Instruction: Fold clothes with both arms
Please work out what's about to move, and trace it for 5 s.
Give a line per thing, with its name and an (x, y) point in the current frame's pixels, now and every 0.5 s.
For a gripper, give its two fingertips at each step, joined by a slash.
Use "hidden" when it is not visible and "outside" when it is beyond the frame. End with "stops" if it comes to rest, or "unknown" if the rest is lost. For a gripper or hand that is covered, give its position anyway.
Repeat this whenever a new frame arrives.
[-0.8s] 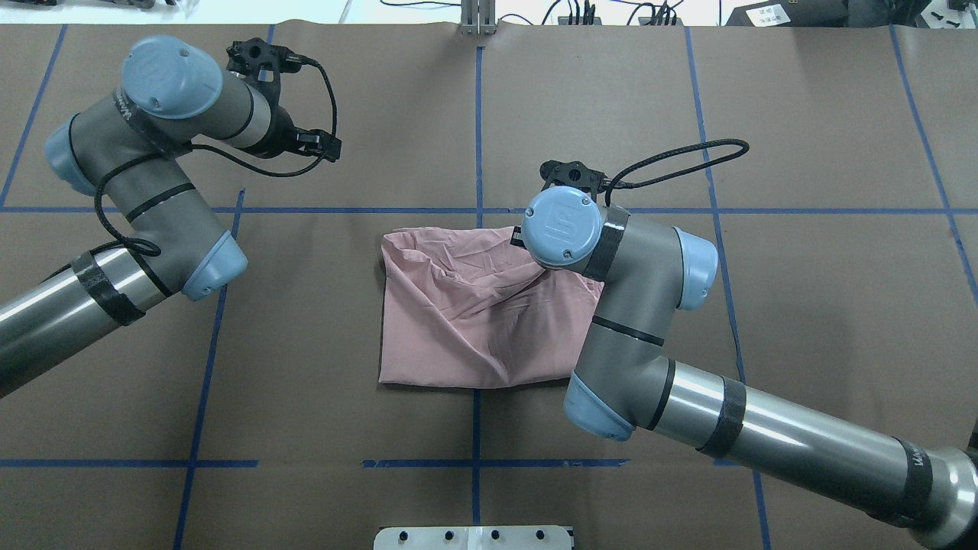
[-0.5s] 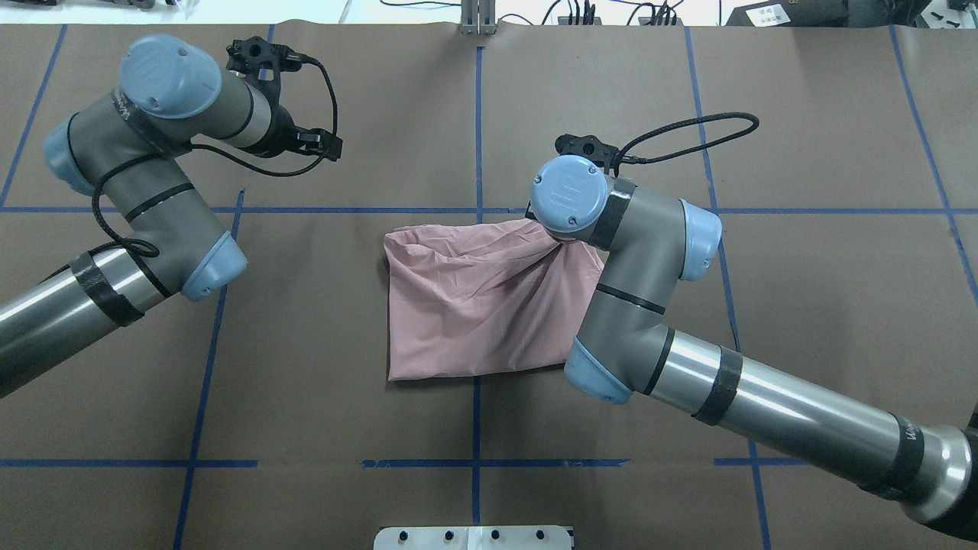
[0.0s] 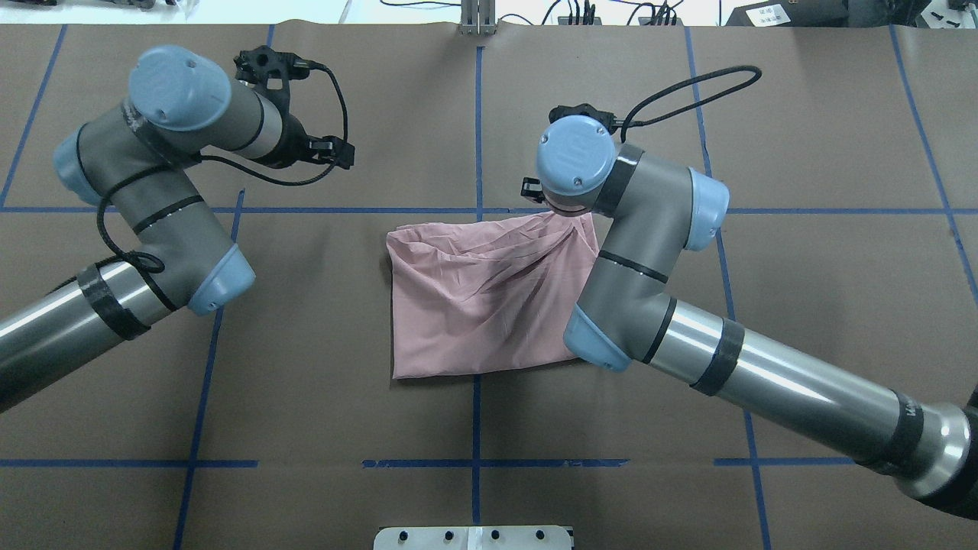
pink shirt: (503, 295) (503, 295) (503, 295) (503, 295) (500, 292) (486, 282) stops
robot's left gripper: (289, 153)/(342, 159) (352, 221)/(403, 211) (386, 245)/(411, 237) (396, 259)/(415, 254) (398, 248)/(398, 248) (374, 223)/(375, 223) (328, 195)/(366, 195) (141, 141)/(195, 161) outside outside outside
robot's right gripper: (558, 205)/(580, 209) (551, 170)/(608, 178) (556, 170)/(614, 177) (560, 171)/(617, 179) (560, 172)/(617, 180) (560, 172)/(617, 180) (585, 157)/(644, 160) (736, 135)/(797, 126) (960, 179)/outside outside outside

